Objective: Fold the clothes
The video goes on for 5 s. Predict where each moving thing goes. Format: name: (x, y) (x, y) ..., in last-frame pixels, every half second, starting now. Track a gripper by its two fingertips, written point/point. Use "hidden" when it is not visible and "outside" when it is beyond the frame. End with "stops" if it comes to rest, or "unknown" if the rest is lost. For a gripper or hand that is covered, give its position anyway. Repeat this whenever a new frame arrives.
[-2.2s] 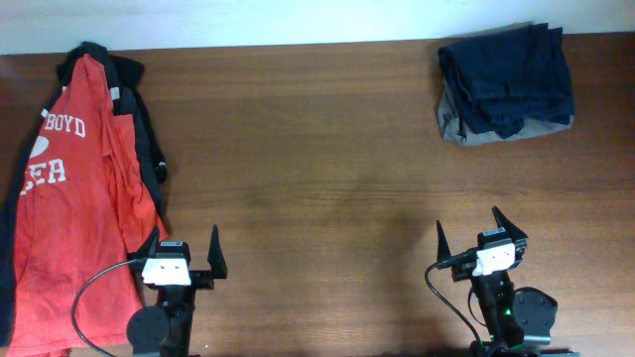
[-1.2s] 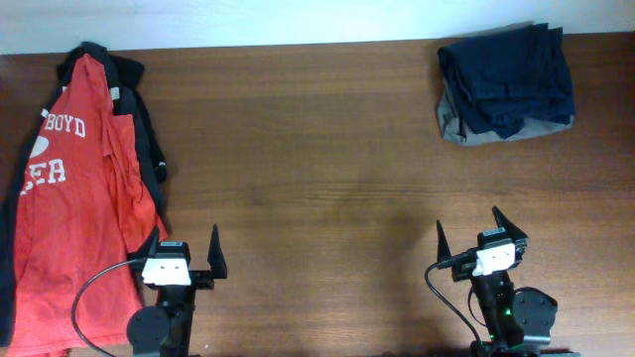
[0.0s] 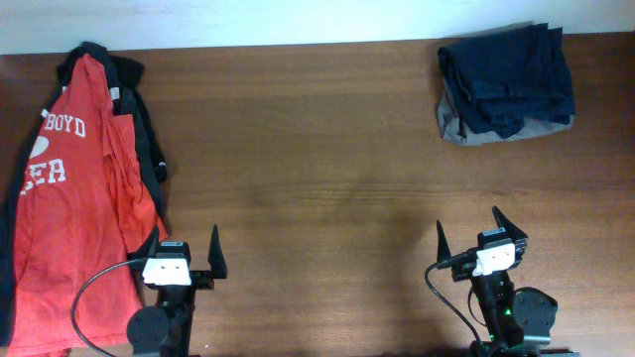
red soccer T-shirt: (79, 213) (79, 213) (79, 213) (79, 213) (79, 213) (79, 213) (79, 213) (81, 212) (116, 188) (237, 148) (296, 136)
robot's left gripper: (159, 227)/(214, 228) (154, 222)/(211, 223) (142, 193)/(203, 194) (151, 128)/(207, 131) (166, 124)/(214, 125) (59, 132)/(104, 117) (69, 163)/(99, 150) (86, 159)/(86, 159) (108, 62)/(108, 62) (310, 46)/(310, 46) (334, 39)/(334, 39)
robot's right gripper: (440, 222)/(493, 209) (434, 222)/(487, 204) (439, 183)/(495, 156) (424, 117)/(463, 99) (414, 111)/(446, 108) (413, 114)/(445, 111) (414, 114)/(444, 112) (415, 114)/(445, 112) (416, 114)/(446, 111) (456, 107)/(483, 113) (402, 124)/(421, 114)

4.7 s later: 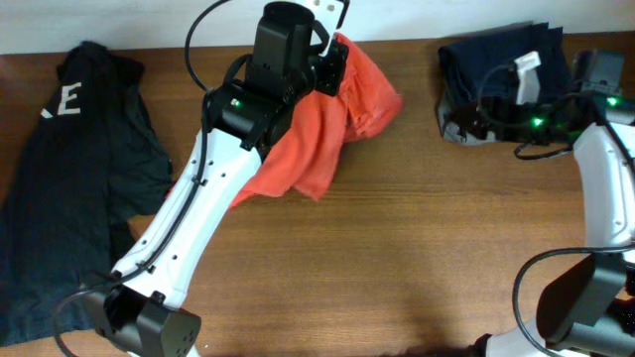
red soccer T-shirt: (296, 136) (296, 137) (296, 137) (315, 140) (337, 144) (355, 148) (351, 149) (351, 152) (350, 167) (348, 181) (342, 186)
robot's left gripper: (332, 40)/(332, 40) (337, 40)/(337, 40) (340, 47)/(340, 47) (326, 59)/(326, 59) (302, 62)/(302, 62) (268, 107)/(291, 115) (292, 168)/(304, 180) (294, 184)/(295, 184) (275, 116)/(275, 116) (218, 132)/(218, 132) (228, 145)/(228, 145)
robot's right gripper: (449, 117)/(471, 119) (370, 125)/(387, 110) (356, 111)/(369, 99) (385, 98)/(386, 97) (443, 71)/(443, 71) (475, 75)/(476, 75) (473, 76)/(473, 76) (473, 76)/(473, 76) (472, 80)/(472, 80) (499, 118)/(499, 118) (491, 138)/(491, 138)

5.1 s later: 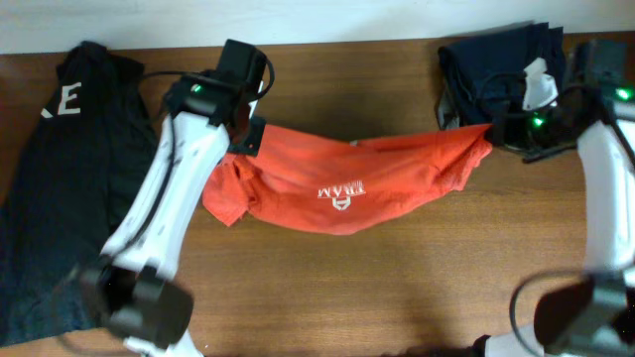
red soccer T-shirt: (337, 178) (334, 170) (334, 170) (334, 170) (334, 167) (329, 154) (309, 140) (318, 142) (317, 140) (310, 238) (310, 246)
robot's left gripper: (233, 139)/(233, 139) (215, 138)/(249, 148) (264, 158)/(282, 173) (249, 146)/(267, 158) (241, 157)/(248, 161) (238, 109)/(238, 109) (140, 65)/(140, 65) (100, 82)/(100, 82) (81, 88)/(81, 88) (13, 187)/(13, 187) (55, 177)/(55, 177)
robot's right gripper: (484, 136)/(484, 136) (458, 137)/(458, 137) (458, 137)/(458, 137) (458, 137)/(458, 137) (458, 137)/(458, 137) (459, 135)/(459, 135) (500, 115)/(500, 115) (543, 120)/(544, 120) (541, 120)/(541, 120) (591, 202)/(591, 202) (608, 191)/(609, 191)

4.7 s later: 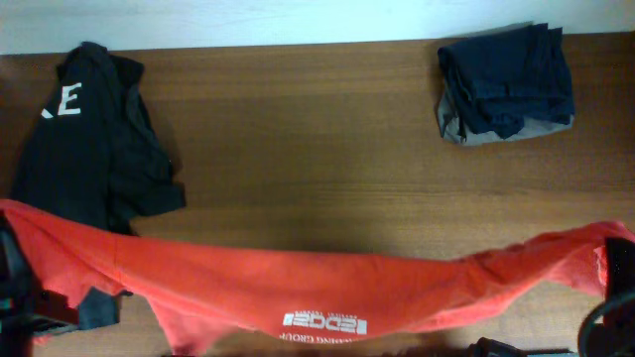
red soccer T-shirt: (308, 287) (311, 219) (314, 152) (317, 84) (319, 68) (319, 98) (319, 129) (317, 123) stops
robot's left gripper: (20, 207)/(20, 207) (89, 143)/(89, 143) (139, 94)/(139, 94) outside outside (159, 112)/(159, 112) (162, 92)/(162, 92) (166, 70)/(211, 68) (195, 142)/(231, 141) (217, 172)/(240, 169) (229, 165)/(232, 165)
robot's right gripper: (613, 226)/(613, 226) (584, 147)/(585, 147) (522, 95)/(522, 95) outside outside (479, 110)/(479, 110) (481, 90)/(482, 90) (415, 55)/(456, 53) (416, 119)/(451, 123) (385, 154)/(409, 154) (384, 162)/(403, 160)

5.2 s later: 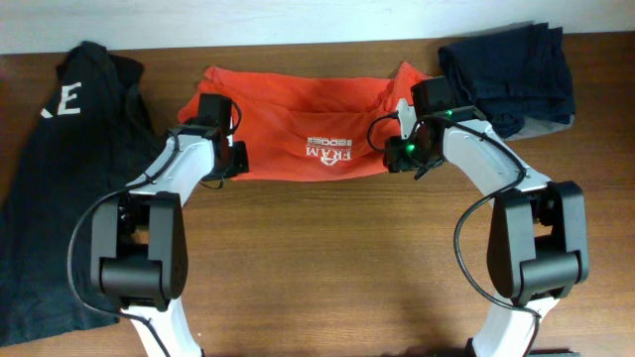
red soccer T-shirt: (316, 123) (316, 121) (317, 120) (317, 118) (317, 117) (321, 114) (318, 111) (321, 140) (316, 113) (317, 46) (317, 37)
robot's left gripper: (229, 168)/(229, 168) (221, 138)/(221, 138) (221, 138)/(221, 138) (221, 136)/(221, 136) (221, 135)/(221, 135) (202, 109)/(202, 109) (152, 75)/(152, 75) (110, 100)/(110, 100) outside outside outside
robot's right gripper: (384, 163)/(404, 162) (373, 170)/(392, 168) (375, 164)/(383, 163) (370, 159)/(390, 156) (381, 155)/(381, 155) (431, 112)/(431, 112) (462, 81)/(463, 81) (510, 97)/(510, 97) outside outside outside

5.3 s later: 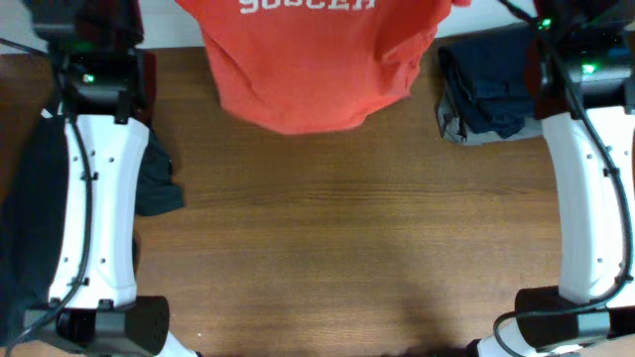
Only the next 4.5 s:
red soccer T-shirt: (317, 32) (320, 55) (323, 64) (324, 26) (325, 67) (328, 109) (331, 132) (336, 166) (339, 174) (339, 174)
robot's left gripper: outside outside outside outside (170, 20)/(170, 20) (182, 98)/(182, 98) (198, 166)/(198, 166) (207, 233)/(213, 233) (213, 232)/(220, 231) (230, 168)/(240, 167)
robot's right gripper: outside outside outside outside (470, 26)/(470, 26) (460, 86)/(460, 86) (468, 161)/(468, 161) (456, 232)/(459, 232) (441, 228)/(466, 229) (413, 170)/(441, 169)

